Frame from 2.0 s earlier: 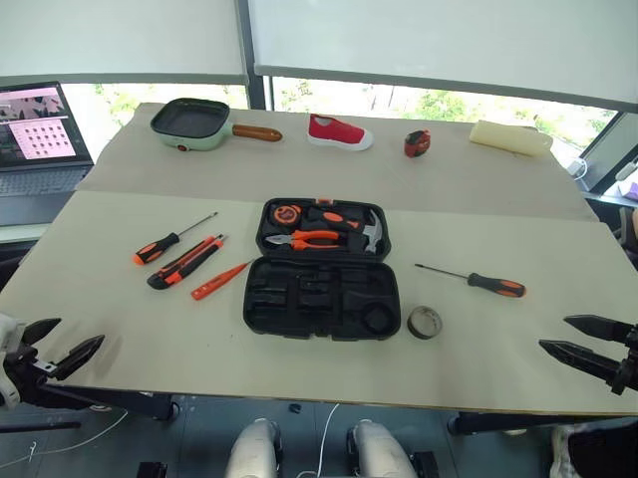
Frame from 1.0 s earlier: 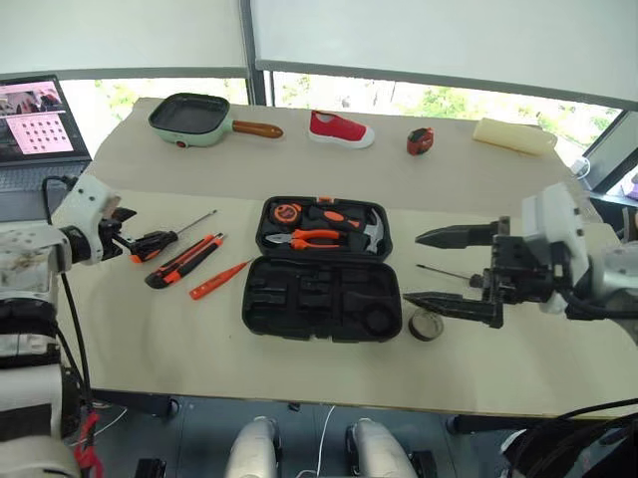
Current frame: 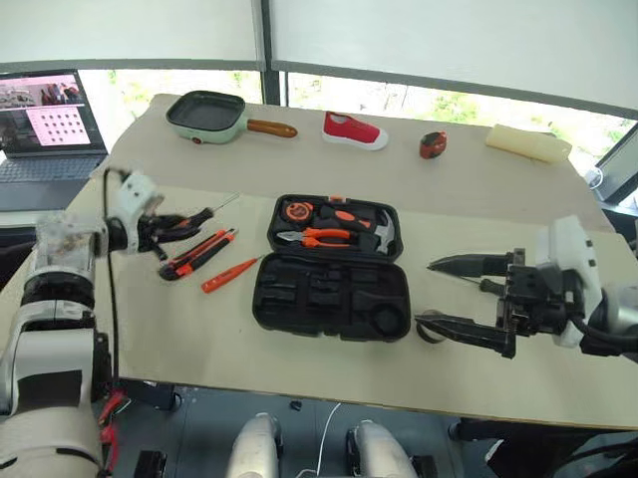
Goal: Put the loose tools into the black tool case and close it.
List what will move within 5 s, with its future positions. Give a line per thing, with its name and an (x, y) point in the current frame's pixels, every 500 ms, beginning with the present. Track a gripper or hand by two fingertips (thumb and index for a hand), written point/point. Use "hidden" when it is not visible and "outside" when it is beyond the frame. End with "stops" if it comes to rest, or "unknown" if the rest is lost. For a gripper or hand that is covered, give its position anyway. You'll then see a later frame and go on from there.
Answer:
black and orange flathead screwdriver: (197, 219) (305, 249) (312, 267) stops
black and orange Phillips screwdriver: (478, 281) (478, 281) (478, 281) (478, 281) (478, 281) (478, 281) (478, 281) (478, 281) (478, 276) (460, 256) (370, 264)
left gripper: (189, 219)/(200, 230) (296, 246)/(298, 261) (294, 261)/(294, 275) (299, 260)/(299, 278) (305, 261)/(304, 276) (311, 254)/(310, 273) (322, 231)/(321, 276) (327, 269)/(319, 323) (323, 268)/(317, 321) (294, 265)/(292, 314) (260, 288)/(259, 339)
right gripper: (428, 266)/(414, 318) (445, 275)/(425, 317) (443, 281)/(421, 321) (437, 282)/(416, 323) (436, 282)/(414, 322) (458, 287)/(433, 322) (544, 303)/(510, 324) (511, 286)/(496, 304) (502, 277)/(496, 288) (487, 270)/(480, 283) (399, 262)/(401, 280)

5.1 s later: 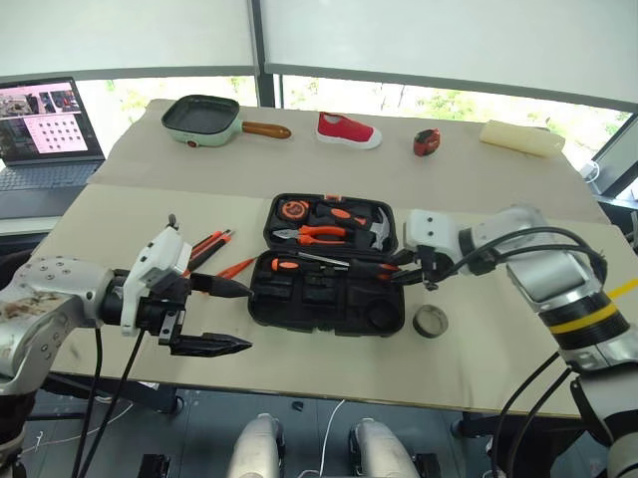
black and orange Phillips screwdriver: (352, 266) (339, 277) (338, 279) stops
orange voltage tester pen: (221, 278) (221, 278) (221, 278) (221, 278) (221, 278) (221, 278) (221, 278) (221, 278) (223, 272) (226, 257) (258, 255)
left gripper: (253, 293)/(252, 345) (255, 271)/(257, 320) (260, 265)/(263, 313) (261, 264)/(263, 310) (256, 261)/(262, 305) (214, 268)/(233, 304) (163, 295)/(192, 324) (198, 264)/(216, 295) (212, 259)/(223, 282) (216, 255)/(223, 264) (247, 254)/(250, 264)
right gripper: (382, 261)/(385, 280) (368, 270)/(367, 287) (354, 265)/(352, 283) (340, 270)/(338, 279) (337, 264)/(336, 274) (355, 236)/(349, 259) (373, 257)/(365, 306) (375, 266)/(362, 316) (380, 276)/(362, 327) (395, 280)/(375, 328) (400, 282)/(378, 327)

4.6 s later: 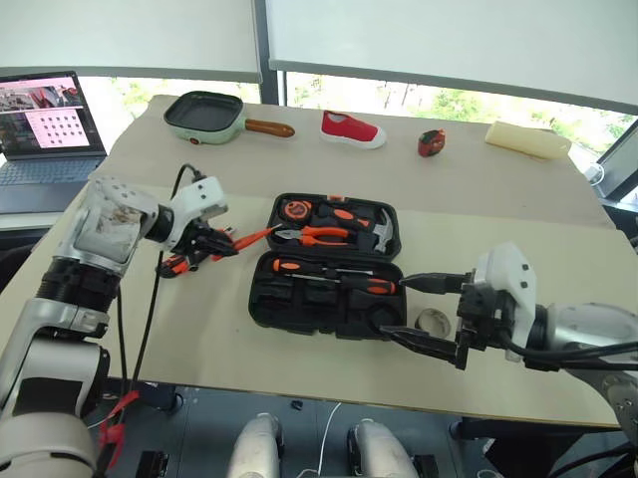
orange voltage tester pen: (243, 243) (262, 259) (281, 274) (294, 289) (296, 288) (299, 286) (299, 286) (298, 286) stops
left gripper: (232, 243)/(238, 253) (250, 256)/(254, 267) (269, 270)/(269, 281) (286, 275)/(278, 293) (291, 277)/(284, 290) (296, 279)/(290, 287) (302, 277)/(297, 283) (305, 272)/(301, 278) (302, 270)/(298, 276) (300, 267)/(296, 273) (297, 269)/(293, 275)

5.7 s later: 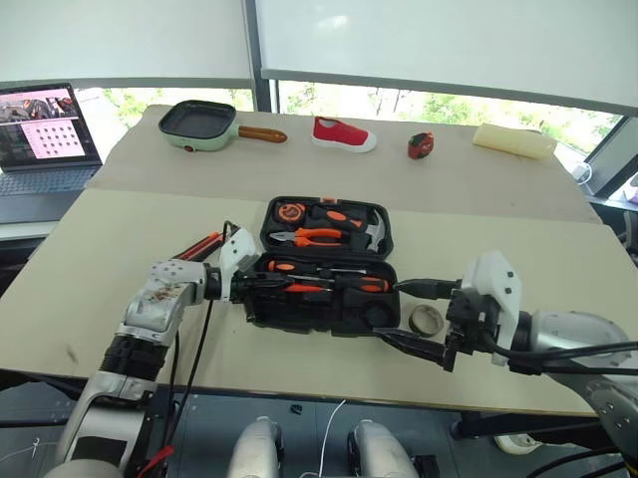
orange and black utility knife: (191, 257) (190, 259) (187, 262) (186, 263) (179, 264) (188, 258) (193, 255) (202, 255) (259, 253) (302, 303) (308, 312)
left gripper: (294, 280)/(289, 287) (288, 283)/(284, 290) (284, 288)/(281, 294) (279, 284)/(275, 290) (224, 267)/(230, 277) (148, 260)/(174, 280) (154, 244)/(177, 274) (184, 250)/(201, 275) (239, 247)/(240, 272) (276, 293)/(276, 317) (280, 302)/(280, 325)
right gripper: (393, 287)/(372, 330) (390, 285)/(369, 329) (389, 285)/(368, 328) (387, 285)/(366, 328) (381, 269)/(362, 314) (364, 265)/(351, 313) (357, 273)/(345, 322) (361, 275)/(346, 326) (382, 286)/(365, 333) (384, 292)/(367, 339) (386, 296)/(366, 342)

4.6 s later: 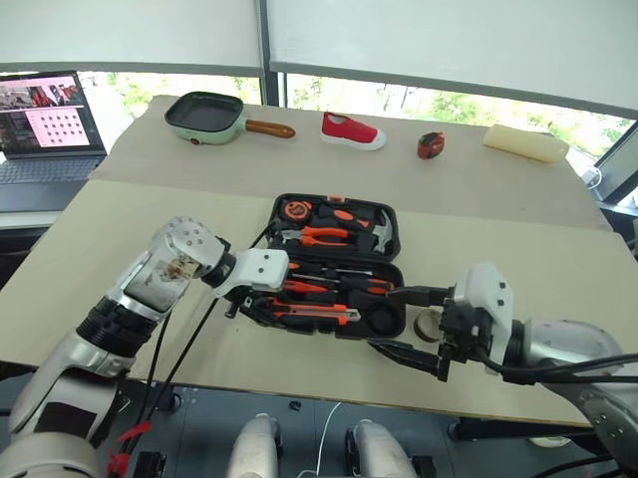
left gripper: (283, 303)/(283, 327) (279, 302)/(279, 325) (274, 298)/(271, 321) (279, 297)/(275, 302) (280, 312)/(275, 318) (282, 313)/(278, 319) (299, 303)/(294, 309) (303, 303)/(298, 310) (312, 272)/(301, 307) (293, 273)/(287, 323) (294, 276)/(293, 328)
right gripper: (385, 294)/(367, 341) (387, 297)/(366, 343) (386, 293)/(365, 339) (384, 291)/(363, 337) (382, 292)/(360, 338) (382, 291)/(360, 337) (381, 290)/(360, 336) (382, 295)/(359, 340) (452, 310)/(426, 348) (482, 321)/(457, 351) (442, 322)/(428, 336)
human hand: outside outside outside outside outside outside outside (20, 456)/(28, 458) (61, 456)/(71, 456) (113, 448)/(123, 443) (137, 435)/(149, 428)

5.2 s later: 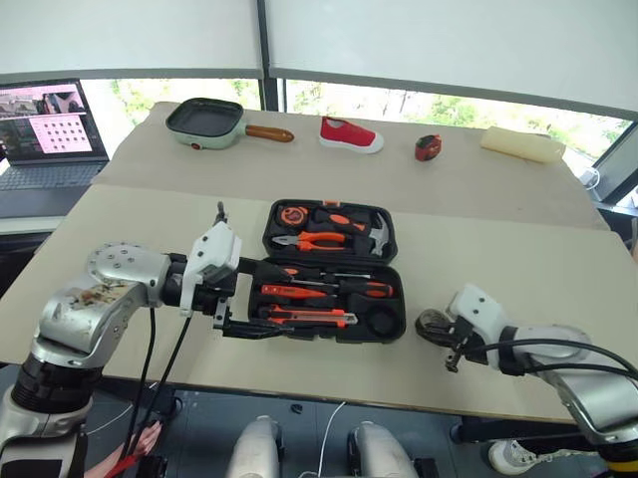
black and orange flathead screwdriver: (314, 273) (314, 273) (314, 273) (314, 273) (314, 273) (314, 273) (314, 283) (315, 299) stops
black and orange Phillips screwdriver: (343, 286) (343, 286) (343, 286) (343, 286) (343, 286) (343, 286) (344, 297) (345, 315) stops
orange voltage tester pen: (295, 292) (295, 292) (295, 292) (295, 292) (295, 292) (295, 292) (294, 303) (293, 321) (293, 323) stops
orange and black utility knife: (310, 318) (310, 318) (310, 318) (310, 318) (310, 318) (310, 318) (309, 331) (307, 351) (307, 353) stops
roll of black tape: (430, 325) (388, 310) (387, 314) (386, 318) (384, 322) (384, 322) (385, 336) (387, 357) (387, 357) (389, 359) (392, 361)
black tool case: (327, 271) (327, 271) (327, 271) (327, 271) (327, 271) (327, 271) (327, 282) (328, 298) stops
left gripper: (294, 277)/(295, 330) (291, 284)/(290, 336) (291, 286)/(290, 339) (287, 278)/(287, 330) (281, 268)/(284, 318) (234, 269)/(239, 282) (250, 294)/(248, 303) (236, 296)/(241, 308) (239, 266)/(255, 272) (251, 262)/(260, 268) (262, 259)/(265, 265)
right gripper: (426, 323)/(417, 330) (380, 315)/(373, 324) (380, 320)/(373, 329) (386, 306)/(378, 330) (392, 288)/(382, 330) (428, 280)/(424, 289) (407, 306)/(407, 315) (427, 313)/(422, 326) (450, 260)/(426, 276) (433, 262)/(417, 275) (415, 264)/(408, 274)
human hand: (147, 429)/(159, 422) (147, 430)/(160, 423) (148, 428)/(161, 421) outside outside outside (10, 439)/(19, 438) outside outside outside outside

